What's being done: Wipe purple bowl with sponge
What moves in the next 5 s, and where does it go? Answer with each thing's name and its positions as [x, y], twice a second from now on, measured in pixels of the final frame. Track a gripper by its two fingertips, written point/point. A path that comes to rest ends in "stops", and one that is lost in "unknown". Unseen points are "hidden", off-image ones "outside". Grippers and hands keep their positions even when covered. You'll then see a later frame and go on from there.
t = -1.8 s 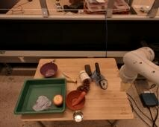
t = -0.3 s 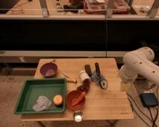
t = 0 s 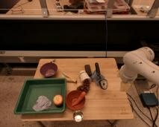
black-handled brush: [101, 76] [101, 76] [101, 76] [101, 76] [101, 76] [101, 76] [101, 76] [100, 78] [99, 80] [101, 82] [106, 84]
blue ball: [100, 79] [100, 79] [100, 79] [100, 79] [100, 79] [100, 79] [100, 80] [101, 80] [101, 80] [105, 79] [111, 77]
robot's right gripper: [122, 90]/[118, 76] [119, 86]/[115, 72] [105, 75]/[101, 62] [97, 74]/[94, 62] [96, 78]/[92, 66] [95, 79]/[90, 67] [95, 79]/[91, 67] [94, 78]/[90, 66] [92, 80]/[88, 69] [92, 81]/[88, 70] [91, 82]/[88, 72]

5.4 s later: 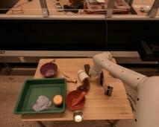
blue sponge: [91, 75] [92, 72] [90, 63] [78, 58] [62, 58] [48, 59] [46, 62] [46, 63] [44, 68] stops
blue ball: [115, 74] [123, 77] hidden hidden hidden hidden hidden hidden hidden hidden hidden
robot's right gripper: [90, 78]/[89, 75] [91, 74]/[90, 74] [90, 64]/[89, 63] [78, 54]/[78, 53] [59, 54]/[59, 53] [47, 62]/[46, 61] [46, 64]/[45, 63] [46, 65]/[45, 64] [43, 69]/[42, 68] stops

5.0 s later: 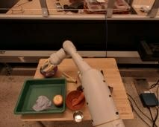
blue sponge: [45, 68] [42, 69] [46, 70] [46, 70] [47, 69] [48, 66] [45, 67] [43, 69] [46, 70] [47, 68] [49, 65]
robot's right gripper: [43, 69]/[43, 68] [41, 71]/[40, 70] [44, 72]/[43, 71] [45, 72]/[45, 71] [44, 70]/[43, 69] [46, 68]/[46, 67] [42, 67]/[42, 67] [40, 69]/[40, 69] [43, 71]/[43, 70] [48, 70]/[48, 69] [47, 67]/[47, 66]

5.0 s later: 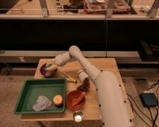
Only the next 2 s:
blue sponge: [49, 65] [45, 67] [42, 69] [44, 70] [46, 70]
robot's right gripper: [47, 67]/[47, 66] [42, 68]/[42, 67] [39, 71]/[39, 70] [43, 72]/[42, 72] [44, 71]/[44, 70]

